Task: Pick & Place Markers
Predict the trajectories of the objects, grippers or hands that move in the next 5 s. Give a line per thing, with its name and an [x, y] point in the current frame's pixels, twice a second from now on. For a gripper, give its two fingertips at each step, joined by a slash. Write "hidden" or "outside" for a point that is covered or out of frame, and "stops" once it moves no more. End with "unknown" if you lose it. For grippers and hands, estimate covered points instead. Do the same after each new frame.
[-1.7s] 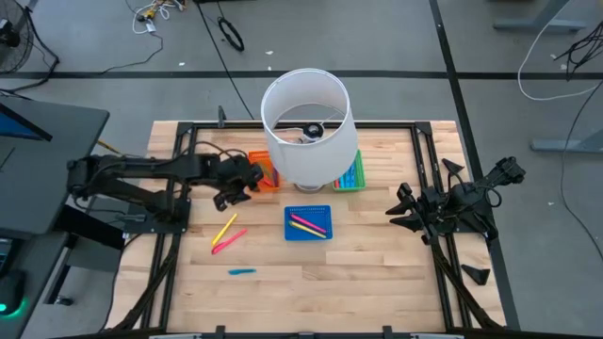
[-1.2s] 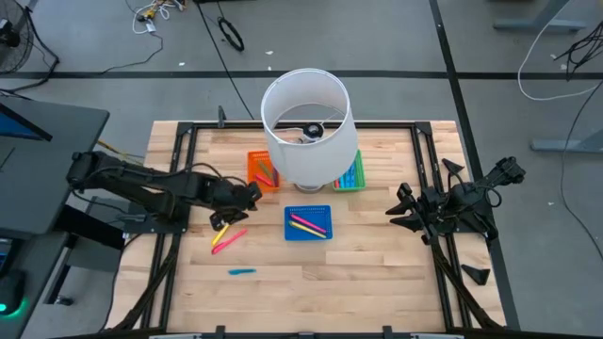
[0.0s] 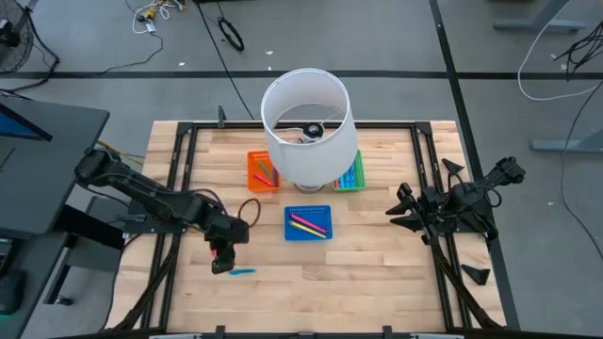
teal marker: [242, 271] [242, 271] hidden hidden hidden hidden hidden hidden [261, 181] [256, 173] [257, 175]
robot's left gripper: [234, 255]/[234, 265] [239, 260]/[239, 271] [243, 263]/[244, 274] [243, 263]/[243, 272] [243, 266]/[243, 269] [243, 241]/[242, 244] [248, 220]/[246, 221] [261, 196]/[259, 197] [265, 177]/[264, 178] [262, 168]/[261, 168] [261, 172]/[260, 173]

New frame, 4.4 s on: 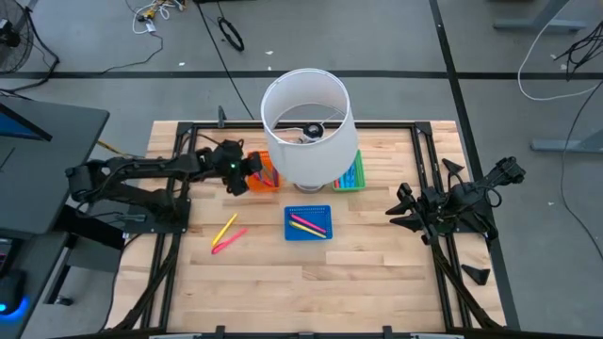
robot's left gripper: [261, 169]/[260, 169] [262, 171]/[260, 172] [262, 172]/[259, 174] [266, 165]/[260, 169] [258, 143]/[257, 151] [241, 137]/[246, 145] [250, 159]/[255, 167] [233, 200]/[239, 207] [227, 223]/[233, 229] [226, 231]/[232, 238] [232, 233]/[237, 239]

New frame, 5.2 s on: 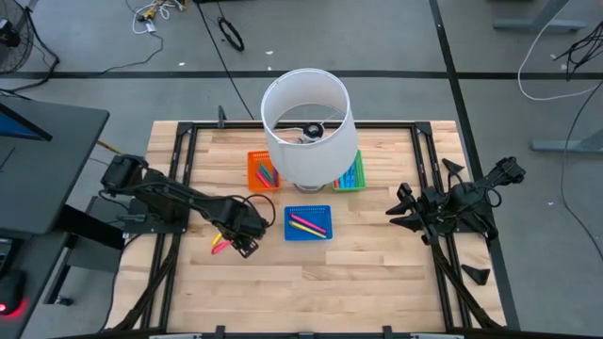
pink marker: [229, 241] [229, 242] [230, 245] [231, 247] [232, 257] [238, 257] [262, 244] [292, 230] [308, 222] stops
robot's left gripper: [235, 236]/[240, 242] [237, 236]/[242, 242] [238, 241]/[240, 243] [240, 242]/[240, 243] [244, 254]/[244, 256] [249, 254]/[249, 256] [273, 242]/[273, 243] [303, 227]/[303, 228] [319, 218]/[319, 219] [320, 216]/[321, 219] [319, 213]/[320, 222]

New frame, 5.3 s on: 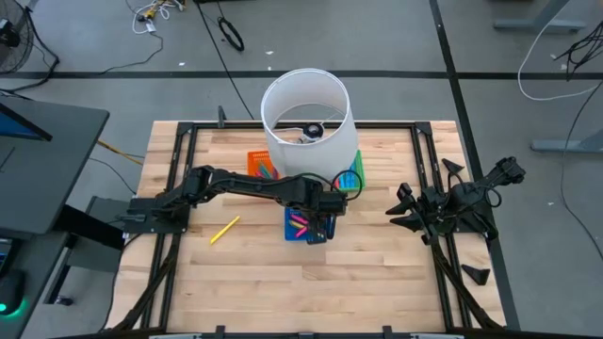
robot's left gripper: [319, 212]/[320, 225] [310, 218]/[312, 232] [305, 223]/[307, 237] [275, 221]/[278, 234] [252, 217]/[257, 229] [236, 211]/[241, 222] [227, 214]/[233, 224] [226, 217]/[232, 226] [226, 220]/[232, 230] [229, 226]/[230, 229] [229, 227]/[229, 228]

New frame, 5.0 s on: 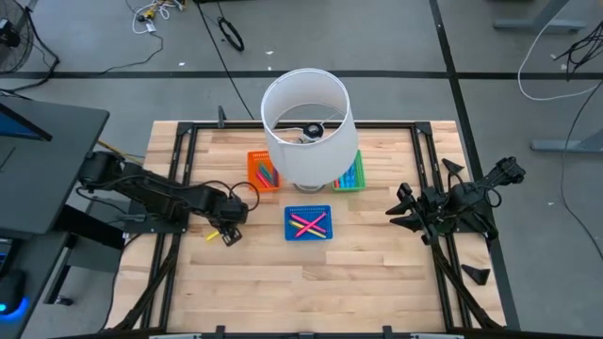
robot's left gripper: [229, 227]/[229, 228] [234, 225]/[235, 226] [233, 234]/[233, 236] [257, 234]/[258, 235] [298, 226]/[298, 228] [311, 215]/[312, 217] [315, 218]/[315, 219] [315, 223]/[316, 230] [314, 226]/[315, 240] [306, 222]/[305, 237] [307, 224]/[306, 239]

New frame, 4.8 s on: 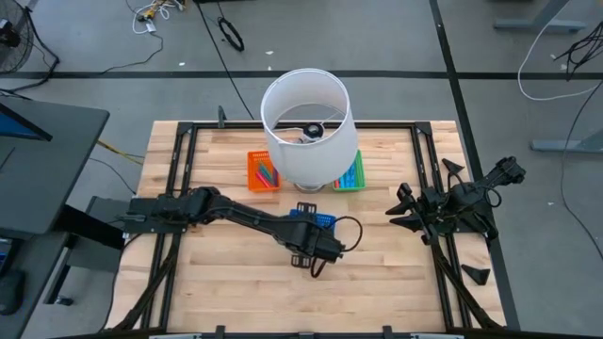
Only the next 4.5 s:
robot's left gripper: [308, 222]/[307, 238] [291, 226]/[289, 242] [264, 224]/[263, 240] [252, 200]/[254, 215] [240, 191]/[243, 203] [236, 183]/[239, 194] [231, 176]/[234, 188] stops

